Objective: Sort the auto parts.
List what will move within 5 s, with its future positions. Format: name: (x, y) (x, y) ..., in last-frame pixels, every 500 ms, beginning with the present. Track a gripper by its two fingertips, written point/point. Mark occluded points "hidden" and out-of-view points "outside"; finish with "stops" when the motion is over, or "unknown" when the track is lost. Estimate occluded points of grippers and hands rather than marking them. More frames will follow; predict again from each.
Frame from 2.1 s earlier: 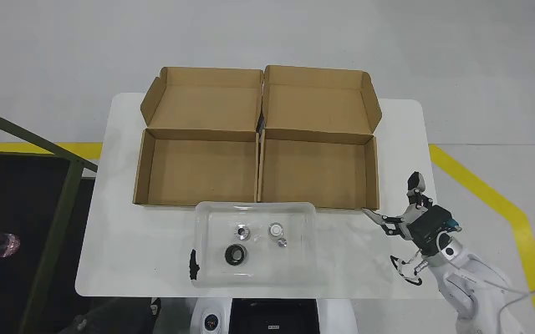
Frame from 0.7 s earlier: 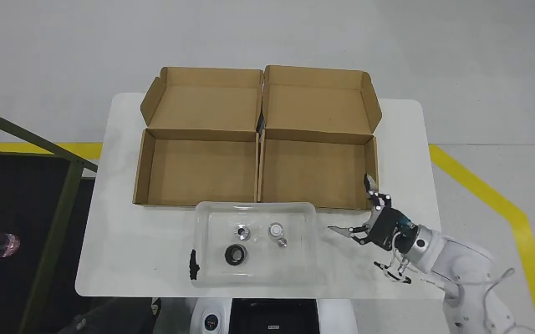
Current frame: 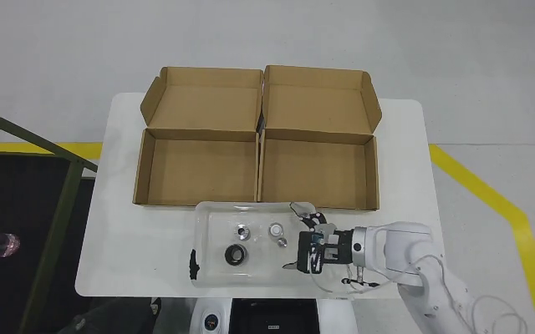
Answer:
white plastic bottle: (276, 231) (276, 231) (276, 231) hidden (270, 234) (267, 226) (271, 194) (274, 174) (278, 157) (283, 149) (285, 150)
robot's right gripper: (285, 270)/(290, 207) (273, 278)/(274, 216) (269, 268)/(273, 211) (267, 244)/(270, 224) (259, 244)/(260, 226) (254, 237)/(257, 216) (260, 208)/(265, 184) (276, 176)/(284, 151) (271, 163)/(278, 142) (277, 154)/(284, 137) (281, 150)/(288, 137)

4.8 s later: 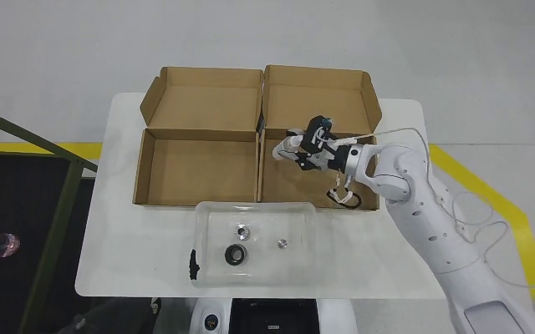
robot's right gripper: (280, 152)/(286, 138) (278, 154)/(285, 142) (274, 159)/(284, 140) (274, 167)/(294, 121) (278, 190)/(297, 134) (277, 235)/(289, 173) (278, 261)/(282, 200) (278, 273)/(277, 215) (281, 272)/(280, 216) (280, 267)/(278, 224) (279, 247)/(278, 240)

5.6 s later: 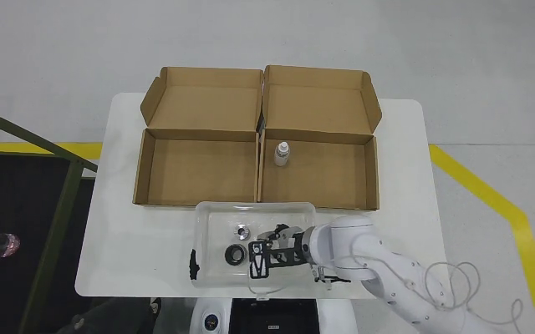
small silver-topped yellowish part: (269, 244) (271, 225) (273, 207) (279, 188) (283, 174) (285, 168) hidden hidden hidden hidden hidden
robot's right gripper: (264, 248)/(263, 240) (251, 232)/(250, 223) (265, 206)/(266, 196) (277, 192)/(279, 181) (281, 178)/(283, 168) (282, 171)/(284, 162) (291, 165)/(293, 158) (299, 165)/(301, 158) (299, 166)/(302, 160) (297, 169)/(301, 159) (294, 173)/(301, 152)

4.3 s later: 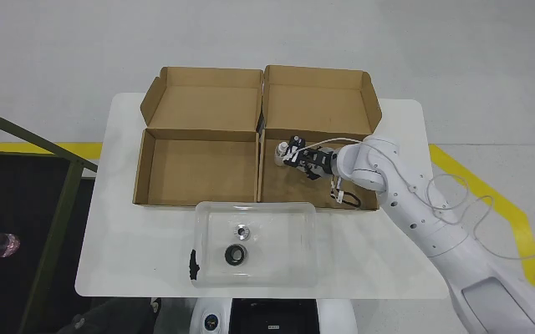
silver metal bushing: (242, 232) (242, 232) (242, 232) (242, 232) (242, 232) (242, 232) hidden hidden hidden hidden (228, 230)
robot's right gripper: (299, 166)/(301, 160) (293, 173)/(301, 153) (296, 172)/(304, 148) (280, 200)/(287, 170) (259, 234)/(260, 204) (250, 244)/(249, 216) (248, 243)/(248, 215) (244, 244)/(243, 218) (241, 243)/(241, 219) (237, 239)/(236, 224) (227, 241)/(226, 224)

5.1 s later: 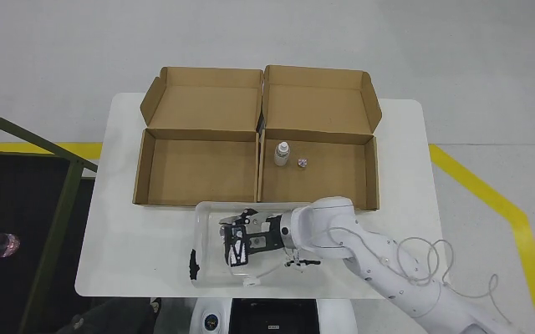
silver metal bushing: (228, 230) (228, 221) (227, 208) (226, 185) (223, 165) hidden hidden hidden hidden hidden hidden
robot's right gripper: (226, 241)/(225, 224) (226, 231)/(225, 213) (224, 217)/(225, 198) (221, 194)/(223, 176) (219, 175)/(221, 159) (222, 165)/(225, 151) (229, 161)/(232, 148) (233, 162)/(236, 149) (230, 166)/(234, 143) (217, 172)/(221, 142) (220, 207)/(223, 171)

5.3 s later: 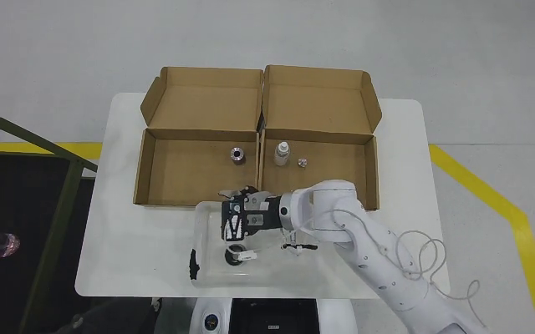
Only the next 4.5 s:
black bearing ring: (236, 255) (236, 255) (236, 255) (236, 255) (236, 255) (235, 255) (228, 254) (219, 248) (214, 235) (215, 215)
robot's right gripper: (224, 230)/(225, 191) (232, 260)/(229, 217) (238, 269)/(234, 229) (239, 271)/(234, 231) (237, 271)/(231, 232) (232, 267)/(228, 243) (227, 267)/(223, 242) (220, 261)/(216, 235) (215, 249)/(211, 221) (213, 232)/(211, 203)

